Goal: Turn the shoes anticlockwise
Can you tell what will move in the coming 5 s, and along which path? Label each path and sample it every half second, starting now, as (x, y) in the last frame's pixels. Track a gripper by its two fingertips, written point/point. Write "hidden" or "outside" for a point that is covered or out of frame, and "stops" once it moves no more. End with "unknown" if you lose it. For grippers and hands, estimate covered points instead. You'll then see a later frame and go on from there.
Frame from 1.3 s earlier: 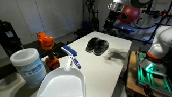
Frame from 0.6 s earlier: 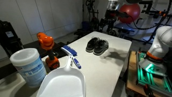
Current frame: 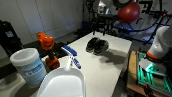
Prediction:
grey running shoe: (101, 47) (101, 47) (101, 47) (101, 47) (101, 47) (101, 47) (100, 46) (99, 46) (98, 45) stops
gripper: (103, 35)/(94, 35) (102, 40)/(92, 39) (101, 42)/(92, 41) (101, 43)/(93, 42) (99, 44)/(92, 42) (99, 46)/(92, 44) (96, 46)/(93, 45) (96, 46)/(94, 46) (97, 46)/(95, 46) (97, 46)/(96, 46) (99, 46)/(97, 46)

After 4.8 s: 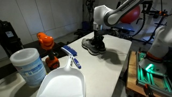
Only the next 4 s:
grey running shoe: (90, 47) (91, 47) (91, 48) (92, 48) (93, 48) stops
gripper: (98, 46)/(96, 46) (99, 45)/(97, 46) (99, 45)/(98, 46) (100, 45)/(99, 46) (101, 45)/(100, 46) (102, 44)/(100, 46) (103, 40)/(100, 44) (110, 35)/(105, 39) (113, 30)/(107, 33)

